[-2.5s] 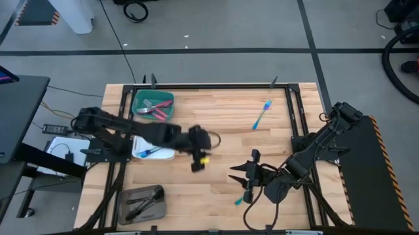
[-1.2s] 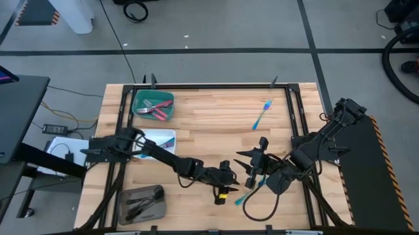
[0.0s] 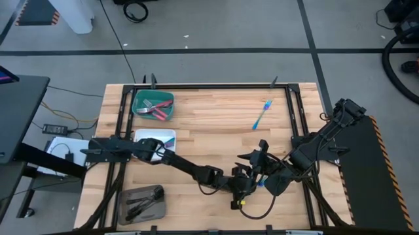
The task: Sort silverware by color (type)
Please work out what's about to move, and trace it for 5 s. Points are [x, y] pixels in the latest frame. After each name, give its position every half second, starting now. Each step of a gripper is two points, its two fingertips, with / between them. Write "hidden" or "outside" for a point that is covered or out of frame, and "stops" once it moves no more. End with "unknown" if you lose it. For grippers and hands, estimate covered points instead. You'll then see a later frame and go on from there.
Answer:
iridescent teal-handled utensil: [251, 191] [251, 190] [251, 186] [251, 181] hidden hidden [231, 172] [226, 168] [203, 156] [174, 144] [158, 145]
robot's left gripper: [250, 189]/[250, 195] [249, 190]/[249, 196] [242, 179]/[242, 185] [242, 168]/[243, 172] [244, 171]/[244, 173] [247, 173]/[247, 174] [238, 170]/[238, 170] [226, 167]/[226, 167] [202, 151]/[202, 152] [162, 142]/[162, 143] [152, 144]/[152, 145]
robot's right gripper: [235, 163]/[238, 157] [235, 163]/[238, 156] [235, 163]/[238, 156] [235, 163]/[238, 157] [235, 164]/[238, 157] [235, 164]/[238, 158] [236, 167]/[239, 161] [241, 183]/[242, 176] [248, 188]/[249, 180] [248, 188]/[249, 179] [243, 181]/[245, 173]

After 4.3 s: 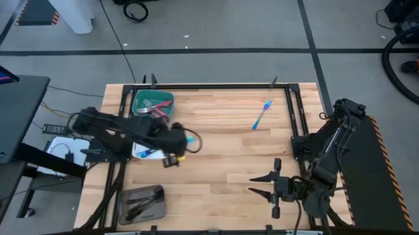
iridescent teal-handled utensil: [180, 144] [164, 145] [154, 146] [152, 148] [151, 149] hidden hidden hidden hidden hidden [152, 151]
robot's left gripper: [175, 142]/[175, 143] [156, 144]/[157, 145] [153, 147]/[154, 148] [155, 143]/[157, 146] [178, 150]/[179, 154] [183, 153]/[183, 157] [184, 151]/[184, 156] [185, 151]/[185, 156] [187, 151]/[187, 156] [189, 151]/[189, 155] [191, 144]/[190, 148]
robot's right gripper: [248, 188]/[249, 180] [246, 184]/[247, 176] [242, 180]/[243, 172] [238, 178]/[239, 170] [223, 137]/[227, 132] [225, 98]/[230, 94] [243, 98]/[248, 97] [257, 104]/[263, 105] [261, 110]/[266, 112] stops

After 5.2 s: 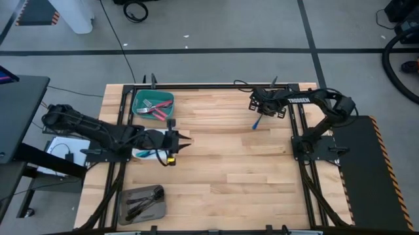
iridescent teal-handled fork: [263, 114] [264, 116] [259, 117] [241, 118] [223, 120] [215, 128] [216, 127] [216, 126] [217, 124] stops
robot's left gripper: [191, 140]/[191, 144] [191, 136]/[191, 141] [191, 133]/[191, 138] [190, 125]/[192, 129] [193, 123]/[195, 127] [205, 124]/[207, 128] [209, 123]/[211, 127] [210, 124]/[211, 128] [213, 121]/[214, 125] [217, 117]/[219, 120] [217, 118]/[219, 122]
robot's right gripper: [263, 112]/[266, 113] [264, 112]/[264, 112] [257, 112]/[257, 112] [241, 115]/[242, 115] [221, 117]/[221, 117] [213, 126]/[214, 125] [214, 125]/[214, 124] [213, 124]/[214, 123] [214, 122]/[214, 122] stops

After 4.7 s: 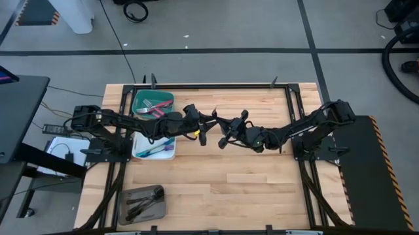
iridescent teal-handled fork: [219, 121] [218, 124] [218, 126] [216, 128] [214, 129] [210, 132] [194, 136] [179, 141] [167, 145] stops
robot's left gripper: [217, 118]/[219, 121] [218, 121]/[219, 124] [218, 121]/[219, 124] [219, 127]/[219, 129] [219, 131]/[219, 131] [216, 131]/[216, 131] [187, 142]/[187, 142] [167, 148]/[167, 149] [168, 141]/[169, 144] [165, 135]/[166, 137] [166, 142]/[166, 145]
robot's right gripper: [216, 120]/[216, 120] [217, 121]/[217, 120] [214, 124]/[214, 124] [213, 126]/[213, 125] [211, 127]/[212, 127] [210, 129]/[212, 126] [217, 132]/[218, 128] [218, 133]/[220, 129] [220, 132]/[221, 128] [235, 134]/[236, 130] [234, 137]/[235, 132]

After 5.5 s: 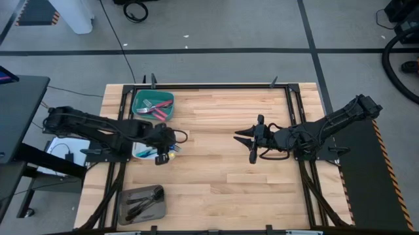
iridescent teal-handled utensil: [152, 151] [153, 151] [153, 151] [153, 151] [153, 151] [153, 151] [149, 151] [145, 152] stops
iridescent teal-handled fork: [167, 145] [167, 145] [166, 144] [166, 144] [166, 144] [165, 143] [160, 144] [155, 144] stops
robot's left gripper: [172, 147]/[172, 150] [171, 142]/[172, 145] [170, 145]/[170, 147] [168, 135]/[169, 138] [170, 137]/[171, 140] [170, 136]/[170, 137] [168, 139]/[168, 140] [153, 146]/[153, 146] [154, 146]/[154, 146] [151, 146]/[152, 148] [162, 141]/[163, 145]

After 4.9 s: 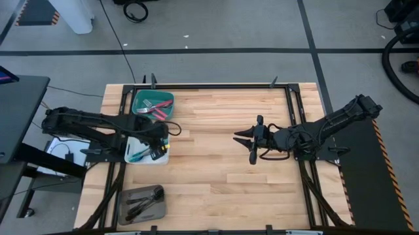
robot's left gripper: [159, 143]/[160, 146] [154, 131]/[155, 135] [161, 145]/[161, 149] [164, 160]/[163, 164] [164, 161]/[162, 166] [164, 161]/[162, 165] [164, 156]/[163, 160] [164, 139]/[164, 143] [162, 131]/[163, 135] [162, 127]/[163, 131] [162, 127]/[163, 131]
robot's right gripper: [233, 138]/[234, 134] [244, 130]/[245, 125] [254, 129]/[254, 125] [256, 136]/[256, 132] [255, 140]/[254, 136] [254, 141]/[254, 137] [259, 131]/[259, 127] [257, 126]/[258, 122] stops

